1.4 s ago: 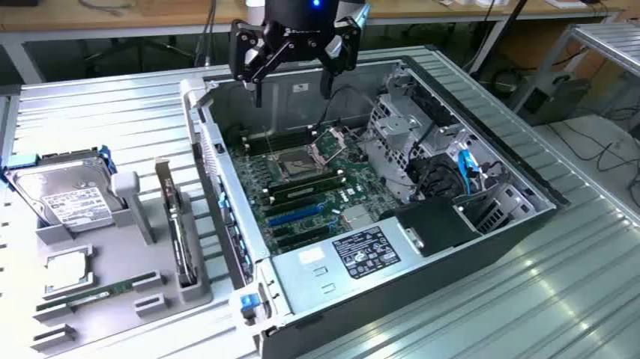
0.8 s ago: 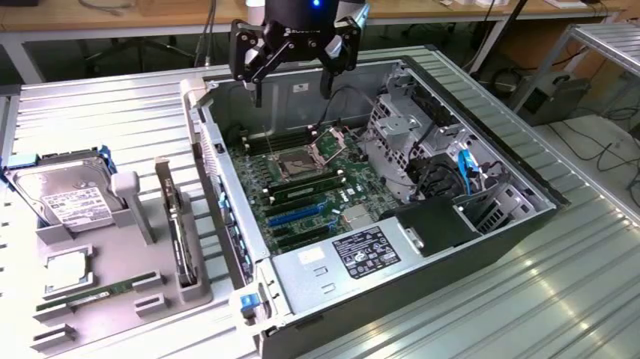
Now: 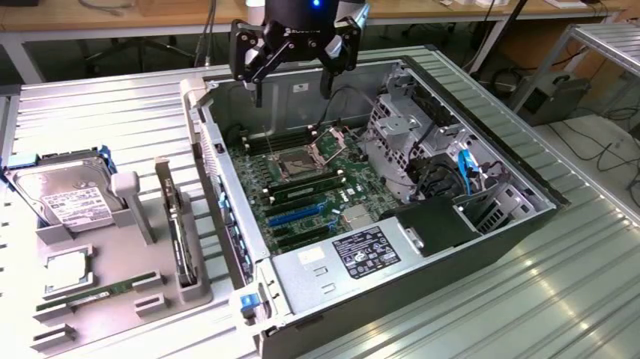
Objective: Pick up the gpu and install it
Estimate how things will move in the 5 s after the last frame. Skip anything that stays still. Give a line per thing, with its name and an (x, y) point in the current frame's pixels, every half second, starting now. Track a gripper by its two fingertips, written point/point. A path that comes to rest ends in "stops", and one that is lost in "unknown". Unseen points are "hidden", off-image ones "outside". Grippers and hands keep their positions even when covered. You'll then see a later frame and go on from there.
gripper: (321, 96)/(260, 103) (313, 101)/(267, 107) (303, 105)/(277, 108) (294, 107)/(285, 108) (284, 110)/(283, 110) (269, 115)/(269, 115) (251, 122)/(250, 123) (236, 129)/(236, 129) (223, 137)/(223, 137) (209, 148)/(208, 148) (190, 158)/(189, 158)

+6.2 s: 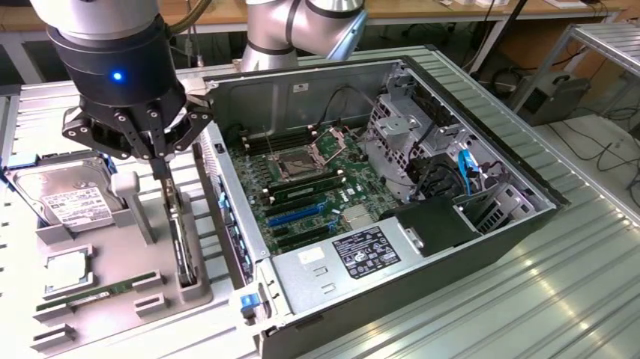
gripper: (164, 174)/(163, 174) (164, 174)/(163, 174) (167, 174)/(160, 175) (178, 172)/(148, 177) (179, 183)/(149, 189) (181, 192)/(151, 198) (181, 199)/(152, 205) (182, 206)/(154, 212) (184, 211)/(155, 217) (185, 215)/(157, 222) (185, 220)/(158, 226)

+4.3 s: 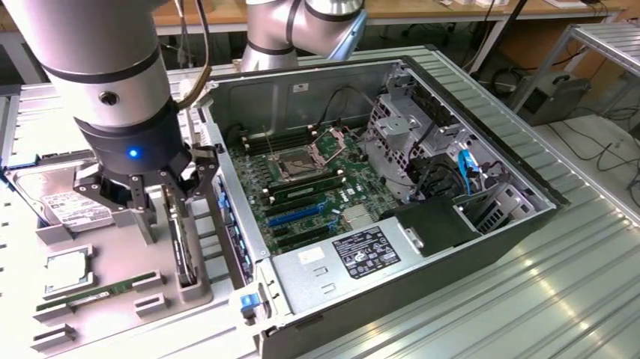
gripper: (184, 214)/(156, 220) (185, 218)/(158, 224) (185, 223)/(158, 229) (186, 226)/(159, 233) (187, 229)/(161, 235) (188, 233)/(162, 239) (188, 235)/(163, 241) (190, 236)/(165, 241) (190, 236)/(165, 241) (184, 237)/(171, 240) (184, 237)/(171, 240)

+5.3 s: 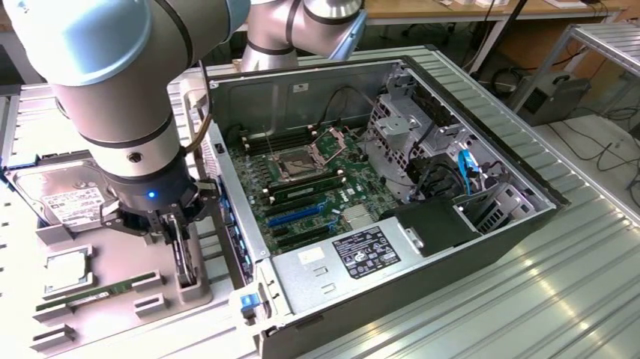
graphics card: (177, 226) (177, 226) (177, 226) (176, 224) (174, 218) (170, 211) (166, 202) (163, 193) (159, 183) (163, 174) (176, 164)
gripper: (183, 237)/(171, 240) (183, 237)/(171, 240) (183, 236)/(171, 240) (182, 234)/(170, 238) (181, 229)/(168, 233) (178, 219)/(164, 223) (175, 209)/(161, 213) (172, 199)/(157, 202) (168, 187)/(153, 191) (169, 175)/(152, 179) (181, 163)/(164, 167)

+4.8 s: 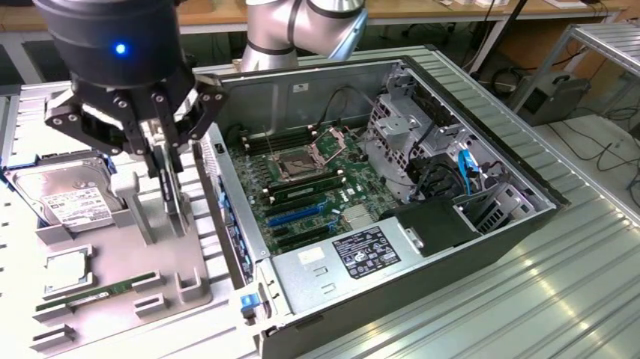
graphics card: (166, 168) (190, 160) (214, 152) (241, 146) (264, 143) (284, 143) (305, 143) (319, 144) (331, 142) (343, 139) (344, 139)
gripper: (175, 169)/(158, 172) (193, 152)/(175, 156) (217, 137)/(200, 140) (247, 132)/(230, 135) (267, 132)/(251, 135) (286, 134)/(272, 137) (306, 136)/(292, 139) (322, 138)/(309, 140) (336, 137)/(324, 140) (348, 133)/(337, 135) (349, 133)/(338, 135)

